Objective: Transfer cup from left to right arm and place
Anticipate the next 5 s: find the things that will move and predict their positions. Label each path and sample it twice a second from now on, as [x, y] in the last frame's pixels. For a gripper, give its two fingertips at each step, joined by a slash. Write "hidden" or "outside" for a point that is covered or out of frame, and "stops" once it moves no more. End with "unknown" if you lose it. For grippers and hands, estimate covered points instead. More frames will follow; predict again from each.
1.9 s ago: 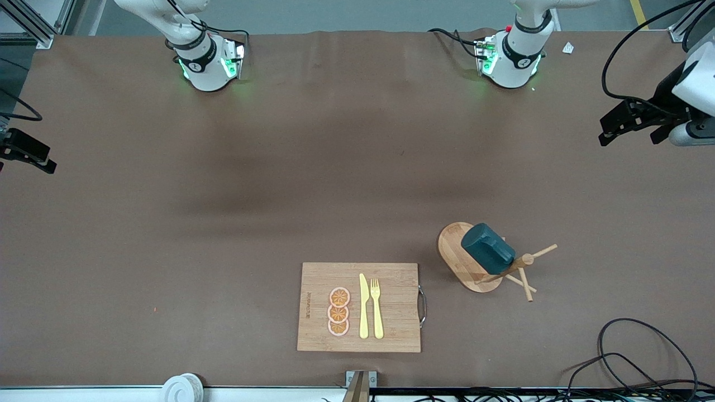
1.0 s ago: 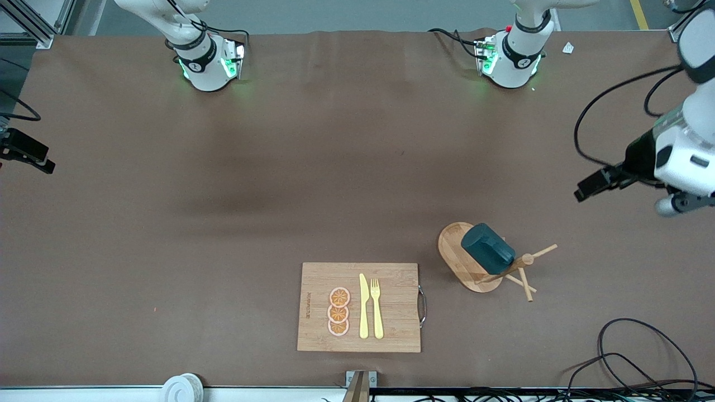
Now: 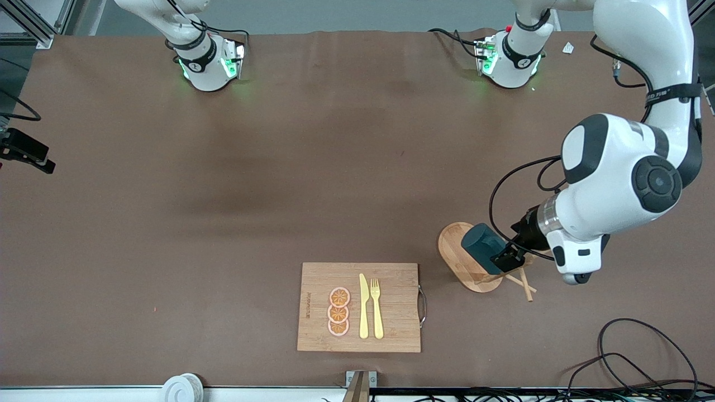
dark teal cup: [488, 248] [488, 248] [486, 248] [487, 245] [478, 232] [435, 223] [381, 215] [353, 219] [341, 217] stops
robot's left gripper: [493, 261]/[512, 231] [479, 262]/[499, 233] [473, 262]/[491, 233] [475, 256]/[491, 232] [471, 244]/[490, 220] [401, 212]/[428, 195] [358, 213]/[384, 199] [339, 221]/[364, 211] [331, 224]/[356, 217] [315, 192]/[342, 185] [297, 159]/[327, 148]

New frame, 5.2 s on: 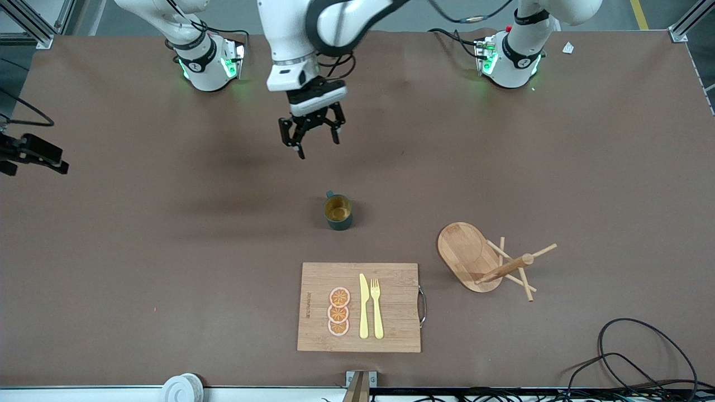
dark teal cup: [338, 212] [338, 212] [338, 212] [338, 212] hidden hidden hidden [246, 239] [175, 267] [151, 276] [143, 279]
robot's left gripper: [303, 157]/[335, 144] [399, 215]/[428, 190] [528, 241]/[557, 212] [603, 211]/[645, 194] [611, 162]/[657, 155] [592, 142]/[638, 138] [592, 141]/[639, 142] [595, 142]/[642, 142] [597, 144]/[644, 144] [607, 142]/[654, 141] [609, 138]/[657, 137]
robot's right gripper: [18, 169]/[65, 168] [104, 205]/[142, 202] [215, 207]/[247, 218] [296, 208]/[321, 226] [329, 209]/[352, 230] [338, 212]/[355, 225] [341, 220]/[342, 220] [270, 237]/[271, 237] [178, 266]/[180, 266] [149, 278]/[150, 278] [134, 285]/[157, 284]

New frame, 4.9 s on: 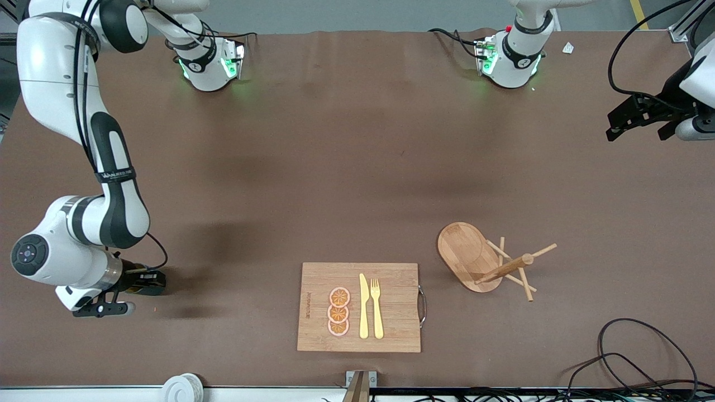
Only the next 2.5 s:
robot's left gripper: [610, 138]/[658, 137] [607, 129]/[655, 128] [609, 124]/[657, 123] [614, 123]/[662, 122] [608, 121]/[656, 121] [595, 118]/[644, 119]
robot's right gripper: [142, 283]/[160, 282] [88, 267]/[124, 265] [47, 210]/[91, 207] [51, 171]/[95, 169] [28, 169]/[76, 168] [23, 177]/[71, 176]

